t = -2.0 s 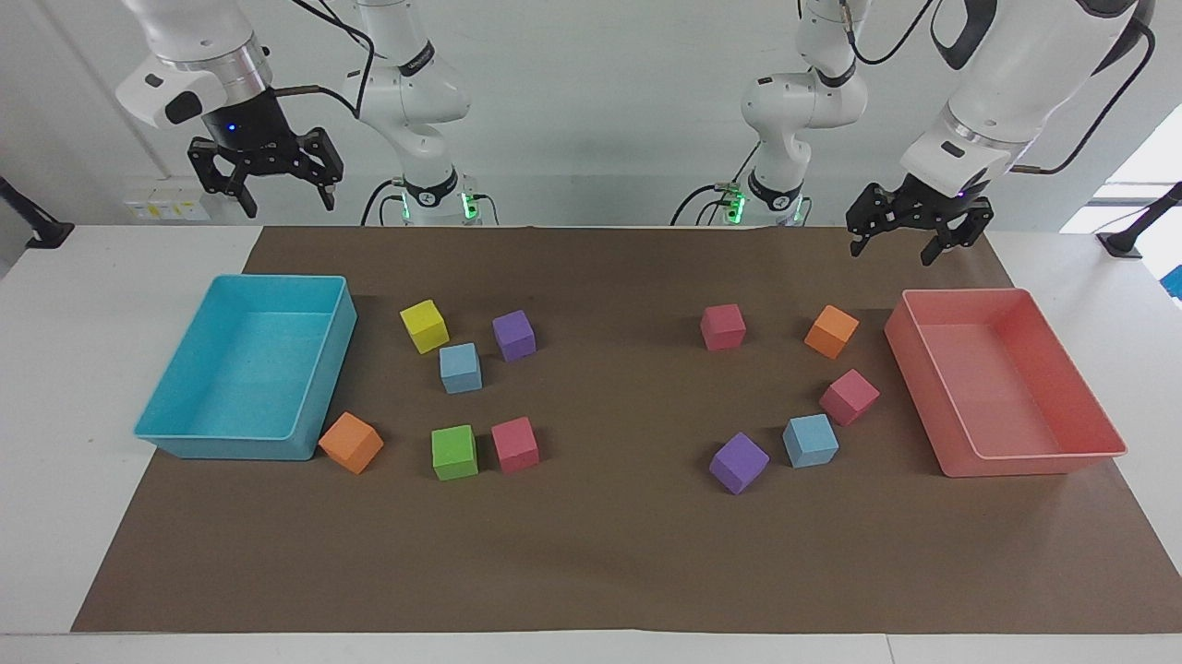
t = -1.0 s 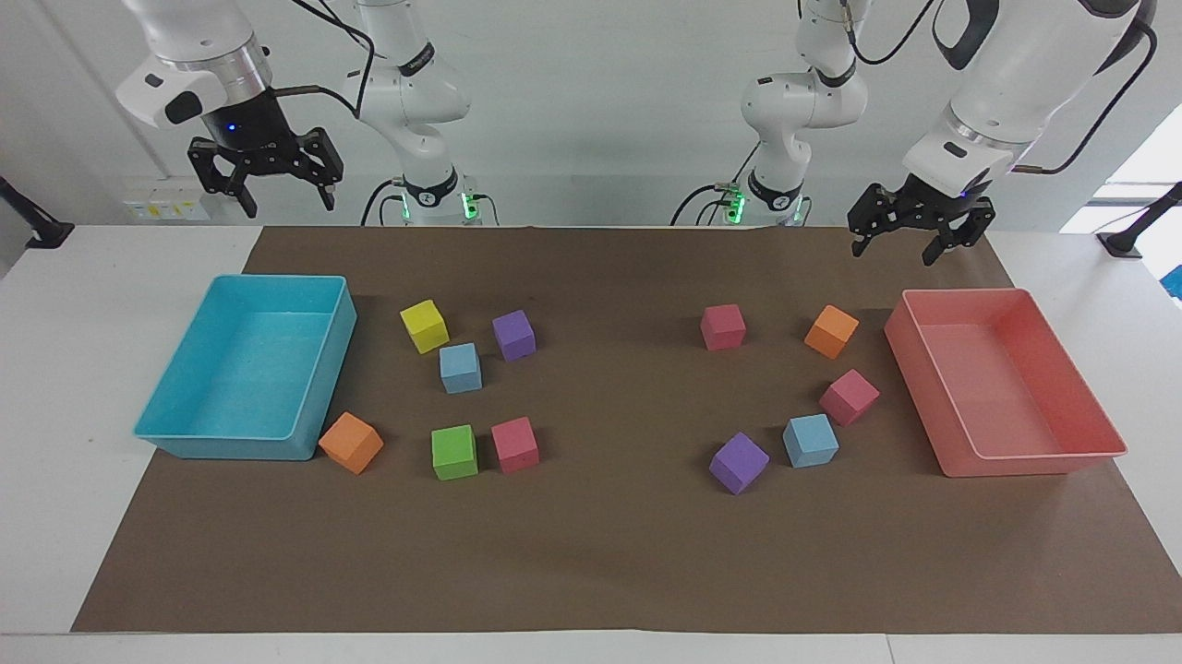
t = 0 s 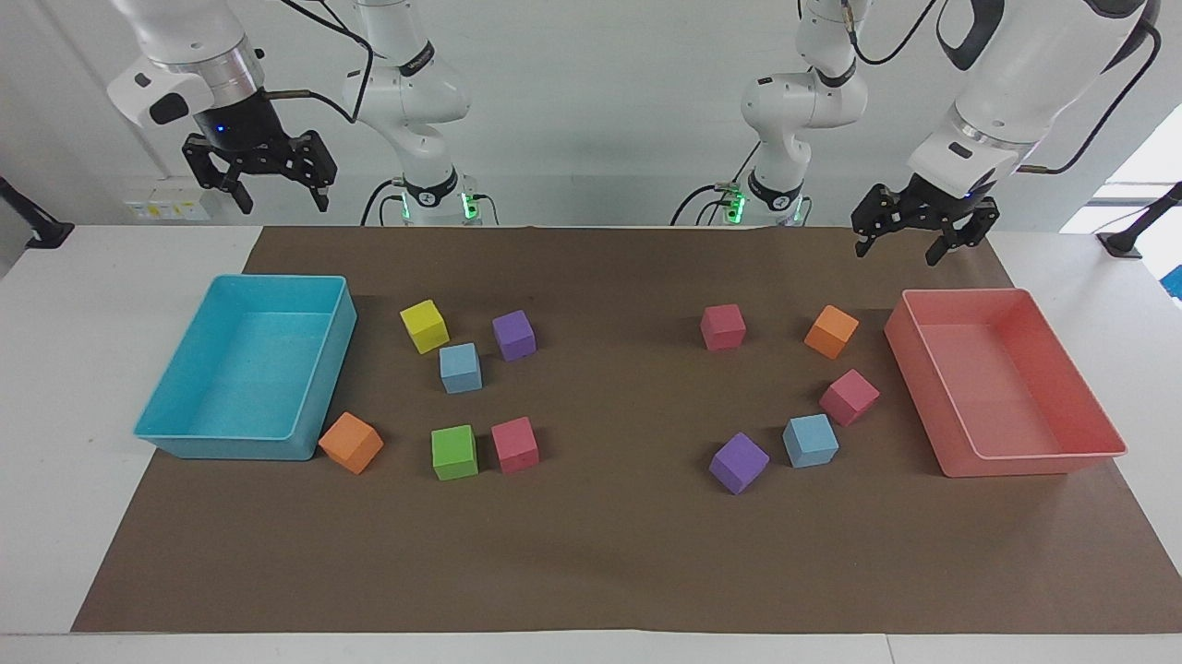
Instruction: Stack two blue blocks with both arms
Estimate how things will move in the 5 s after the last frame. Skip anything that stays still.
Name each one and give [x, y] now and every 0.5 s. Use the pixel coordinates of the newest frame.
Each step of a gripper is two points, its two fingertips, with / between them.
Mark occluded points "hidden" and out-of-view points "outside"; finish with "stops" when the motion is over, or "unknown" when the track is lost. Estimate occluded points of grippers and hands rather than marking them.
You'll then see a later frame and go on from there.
robot's left gripper: [865, 252]/[931, 259] [861, 252]/[927, 259] [890, 254]/[954, 259] stops
robot's right gripper: [251, 209]/[321, 207] [252, 209]/[322, 208] [292, 244]/[358, 239] [356, 304]/[417, 295] [399, 353]/[454, 341] [417, 364]/[467, 347] [427, 370]/[475, 352] [432, 371]/[478, 352] [433, 373]/[478, 355] [437, 377]/[477, 361] [442, 379]/[471, 367]

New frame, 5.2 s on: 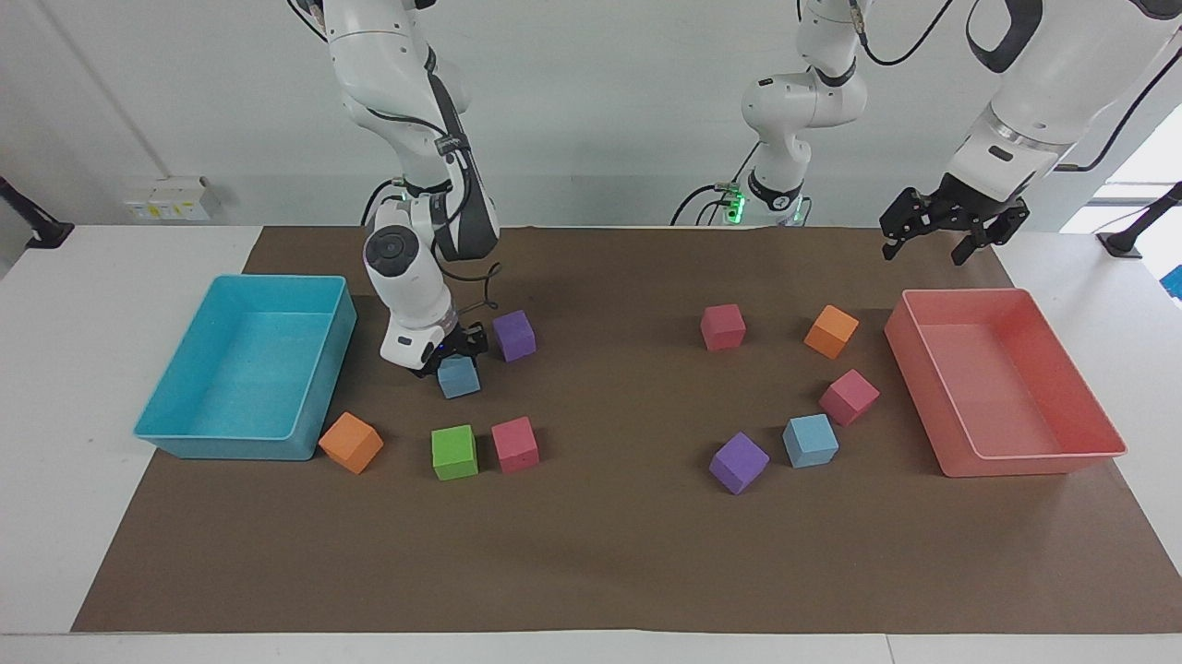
blue block: [458, 374] [454, 376] [499, 372] [566, 383] [612, 393] stops
robot's right gripper: [437, 380]/[466, 369] [436, 371]/[468, 362] [512, 377]/[544, 369] [573, 391]/[604, 385] [603, 398]/[633, 391] [608, 398]/[637, 392] [605, 397]/[634, 391] [605, 396]/[633, 390] [597, 394]/[644, 384] [597, 380]/[647, 369] [594, 377]/[646, 368]

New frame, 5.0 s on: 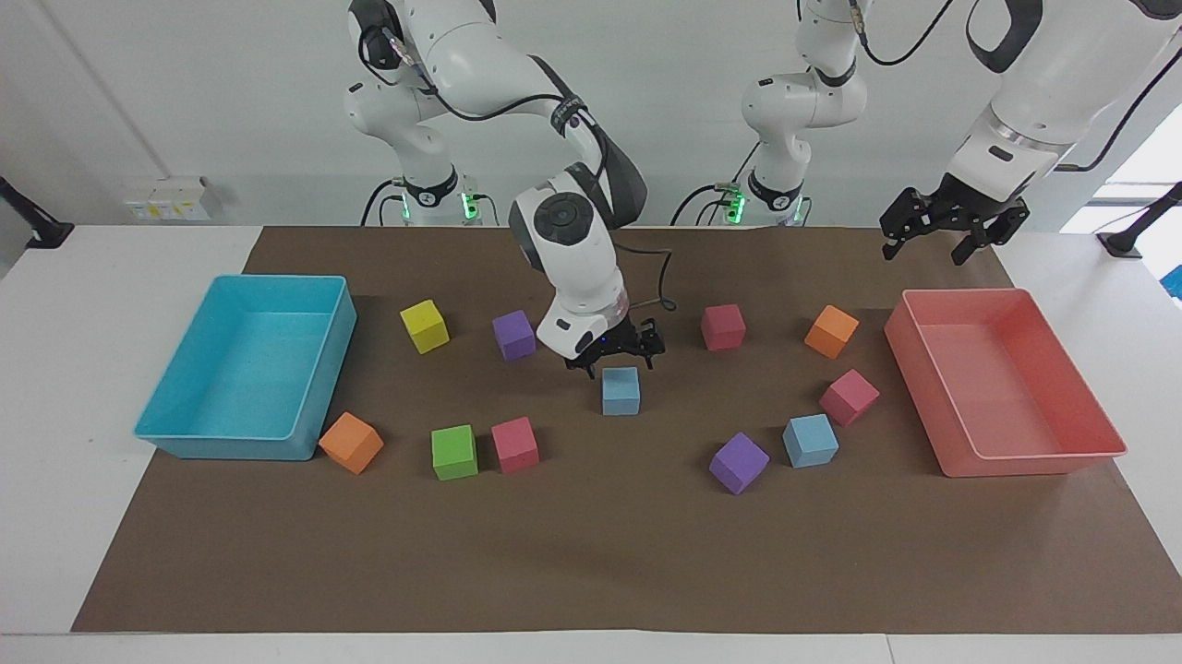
robot's right gripper: [594, 377]/[646, 368] [568, 399]/[616, 384] [569, 404]/[592, 394] [577, 401]/[578, 400] stops

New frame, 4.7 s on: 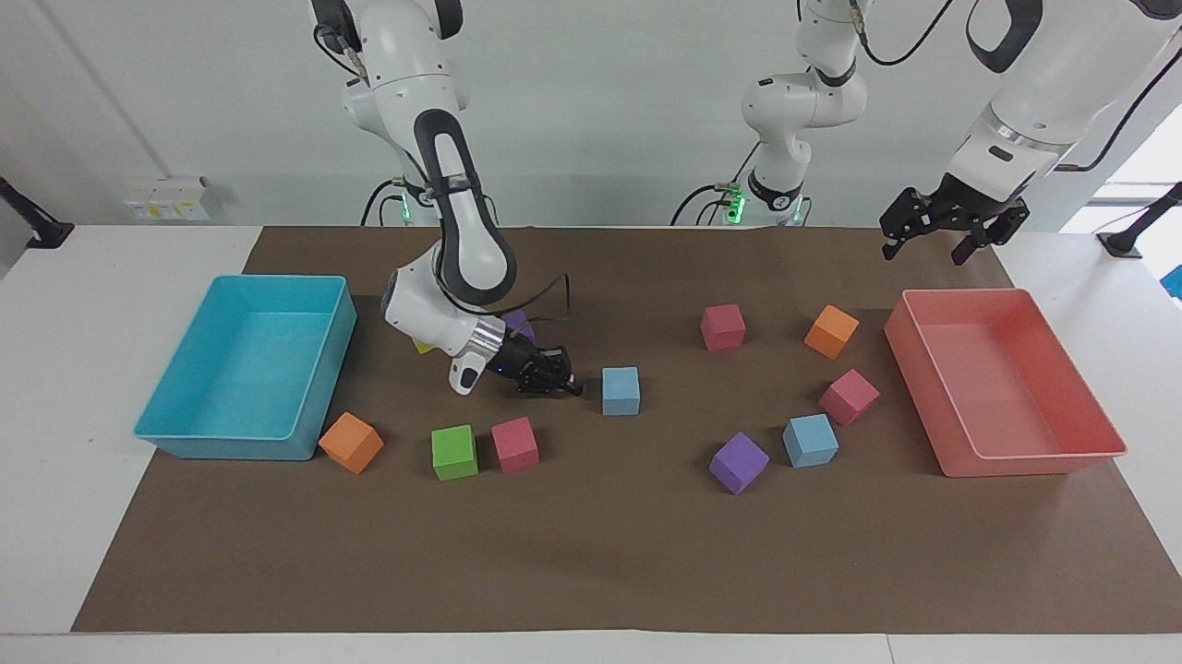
robot's left gripper: [892, 254]/[957, 258] [892, 254]/[957, 258] [892, 254]/[957, 258] [892, 254]/[957, 258] [896, 253]/[960, 256] [896, 237]/[962, 241] [798, 272]/[860, 281] [741, 340]/[796, 348] [773, 401]/[827, 405] [794, 427]/[850, 431] [791, 441]/[846, 444]

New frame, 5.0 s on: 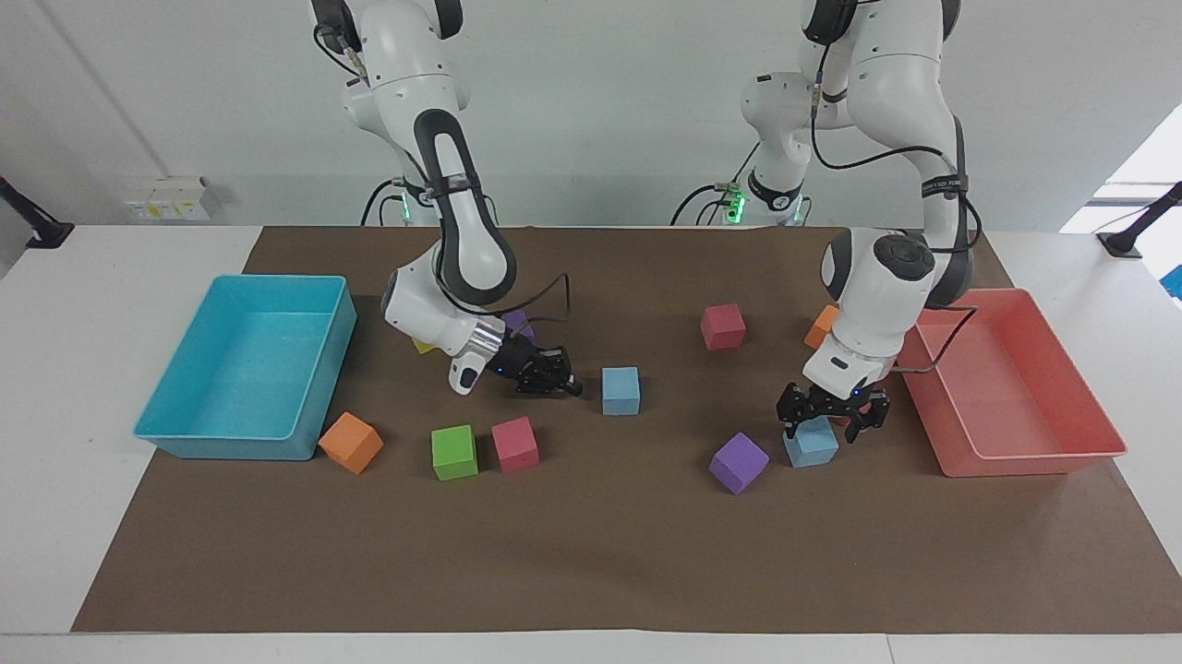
blue block: [809, 441] [807, 441] [801, 423] [711, 377] [654, 357] [637, 363] [630, 373] [627, 376] stops
robot's left gripper: [791, 441]/[845, 445] [793, 446]/[832, 449] [786, 422]/[821, 426] [696, 375]/[730, 379] [637, 355]/[670, 360] [619, 366]/[651, 372] [615, 376]/[646, 382] [613, 379]/[644, 384] [606, 376]/[638, 381] [601, 374]/[654, 381] [670, 341]/[730, 347]

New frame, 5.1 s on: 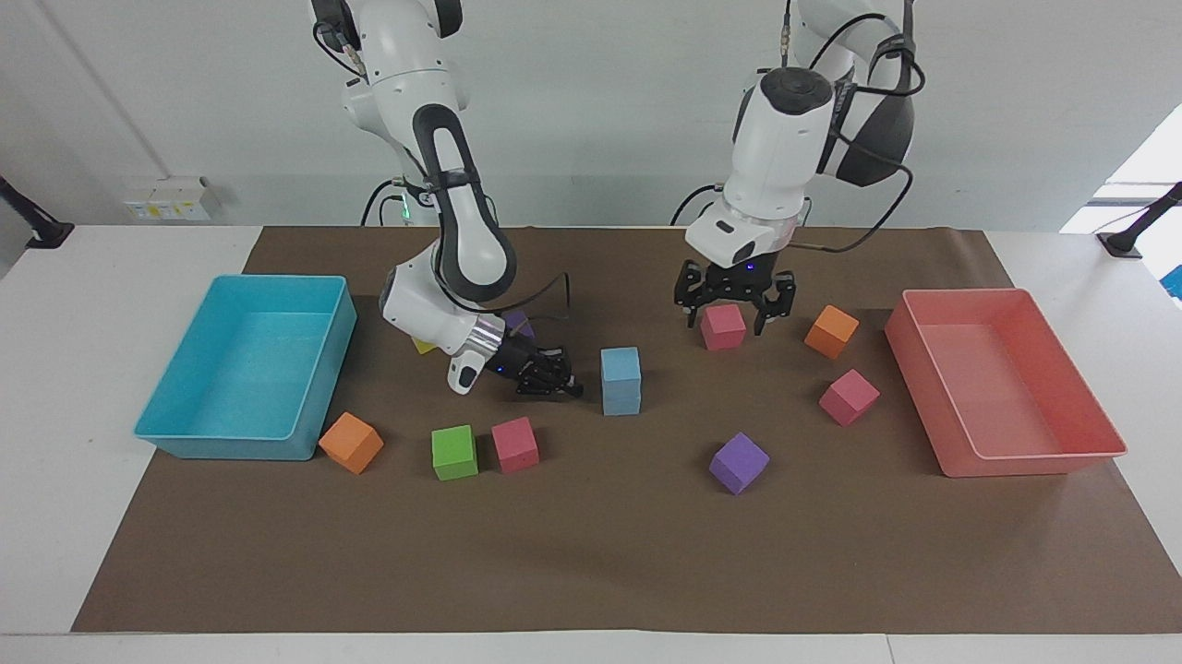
robot's left gripper: [691, 327]/[752, 334] [818, 273]/[885, 283] [846, 238]/[913, 249] [842, 233]/[908, 247] [868, 235]/[934, 245] stops
robot's right gripper: [580, 394]/[580, 394] [559, 402]/[573, 392] [510, 397]/[554, 373] [459, 368]/[511, 352] [412, 349]/[469, 345] [323, 302]/[382, 307] [275, 255]/[338, 259] [268, 236]/[334, 240] [264, 234]/[330, 239] [270, 228]/[339, 233] [264, 202]/[331, 206]

